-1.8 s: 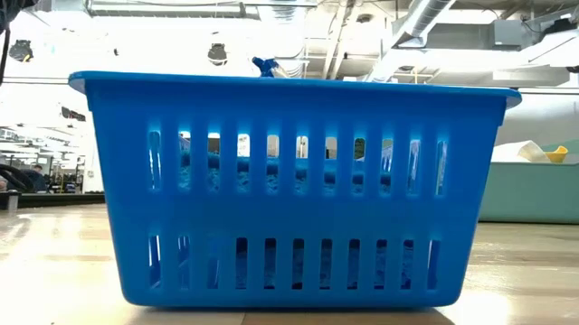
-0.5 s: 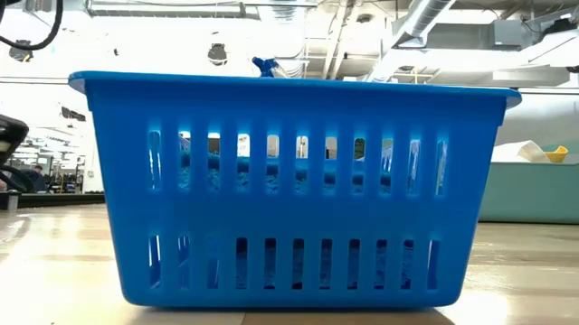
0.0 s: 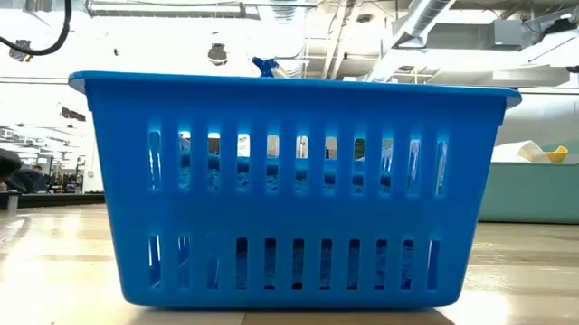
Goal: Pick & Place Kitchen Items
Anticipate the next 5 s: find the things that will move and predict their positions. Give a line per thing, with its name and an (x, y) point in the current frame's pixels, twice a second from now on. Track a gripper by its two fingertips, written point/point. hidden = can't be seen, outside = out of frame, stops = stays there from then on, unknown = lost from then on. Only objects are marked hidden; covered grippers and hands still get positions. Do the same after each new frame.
green cloth: hidden hidden hidden hidden hidden hidden hidden hidden hidden (41, 176) (62, 143)
left gripper: outside outside outside outside outside outside outside outside outside (45, 140)/(42, 132) (62, 112)/(58, 105)

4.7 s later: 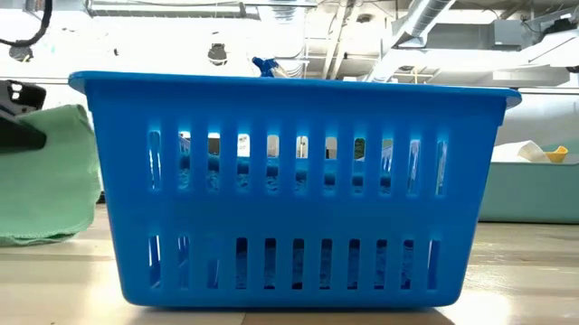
green cloth: (41, 176) (75, 120) (110, 65) (145, 9) hidden hidden hidden (366, 20) (399, 9) (415, 3) hidden
left gripper: (45, 140)/(42, 132) (72, 94)/(68, 88) (100, 48)/(95, 44) (127, 2)/(122, 0) outside outside outside outside outside outside outside

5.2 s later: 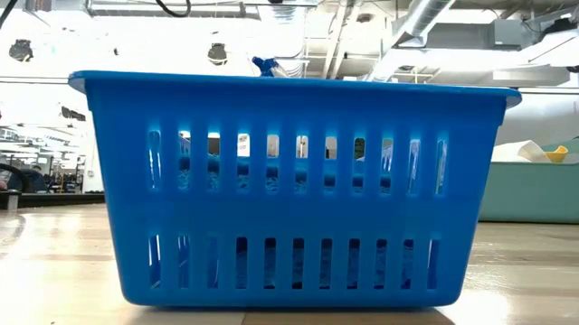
green cloth: hidden hidden hidden (425, 3) (424, 4) (422, 4) (419, 5) (415, 6) (411, 9) (408, 19) (421, 54)

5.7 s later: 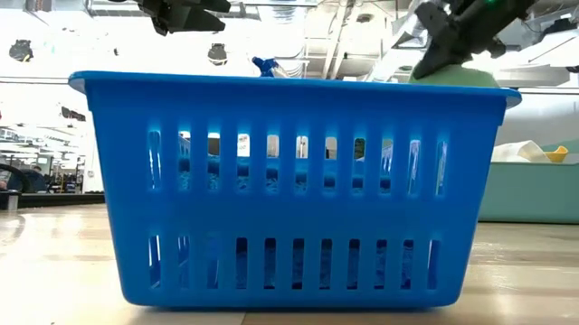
left gripper: (226, 26)/(232, 7) (226, 26)/(232, 7) (226, 26)/(232, 7) (226, 26)/(232, 7) (226, 26)/(232, 7) (226, 26)/(232, 7) (226, 26)/(232, 7) (226, 26)/(231, 7) (227, 26)/(230, 7) (233, 35)/(230, 26) (244, 73)/(247, 69)
right gripper: (413, 77)/(420, 74) (418, 114)/(424, 112) (422, 152)/(429, 150) (428, 172)/(435, 169) (431, 175)/(443, 173) (429, 174)/(451, 172) (426, 172)/(460, 172) (446, 115)/(462, 110) (472, 44)/(463, 33) outside outside

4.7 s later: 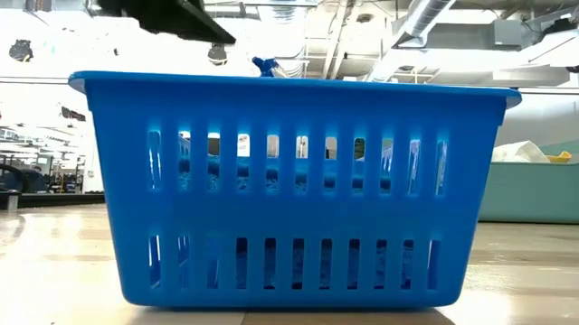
blue sponge: hidden hidden hidden hidden hidden hidden hidden hidden (299, 92) (228, 29) hidden
left gripper: (236, 42)/(230, 38) (250, 95)/(259, 90) (252, 142)/(281, 137) (245, 173)/(290, 167) (249, 192)/(295, 185) (258, 202)/(299, 196) (269, 207)/(299, 201) (271, 176)/(294, 172) (253, 114)/(274, 108) (191, 29)/(224, 26) outside

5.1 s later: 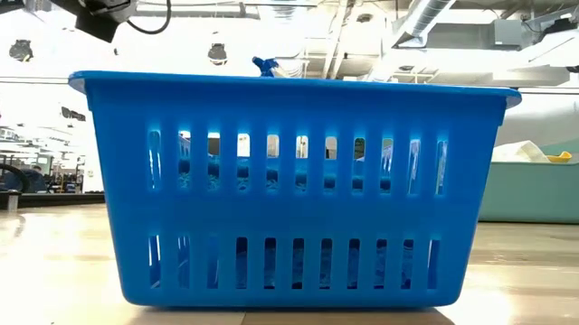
blue sponge: hidden hidden (327, 17) (341, 45) (331, 53) (332, 73) (328, 101) (324, 128) (318, 147) (311, 155) (303, 162)
left gripper: outside outside (277, 37)/(300, 33) (280, 89)/(302, 82) (276, 93)/(299, 88) (275, 104)/(300, 99) (271, 98)/(307, 95) (267, 92)/(314, 92) (262, 76)/(316, 78) (258, 45)/(311, 47) (253, 14)/(305, 16)

